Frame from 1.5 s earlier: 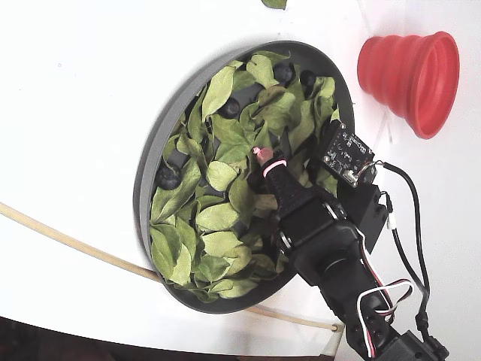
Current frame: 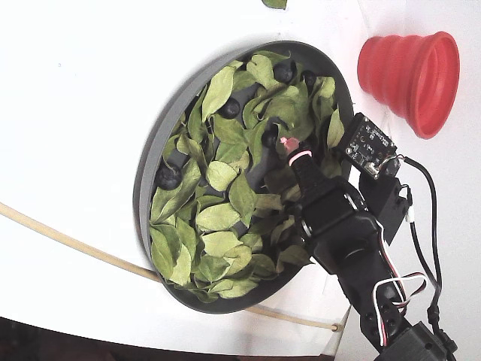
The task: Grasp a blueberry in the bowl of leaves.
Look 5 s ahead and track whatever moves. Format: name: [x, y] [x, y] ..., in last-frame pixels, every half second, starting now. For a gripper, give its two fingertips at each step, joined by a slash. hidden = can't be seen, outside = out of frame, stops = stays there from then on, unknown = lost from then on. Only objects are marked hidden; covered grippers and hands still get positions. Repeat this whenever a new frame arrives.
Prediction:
gripper: [307, 165]/[298, 153] [314, 162]/[306, 149] [293, 163]/[285, 150] [292, 161]/[286, 148] [286, 151]/[280, 139] [279, 151]/[273, 139] [286, 150]/[280, 137] [288, 147]/[282, 135] [283, 150]/[279, 141] [276, 156]/[272, 148] [277, 157]/[275, 154]

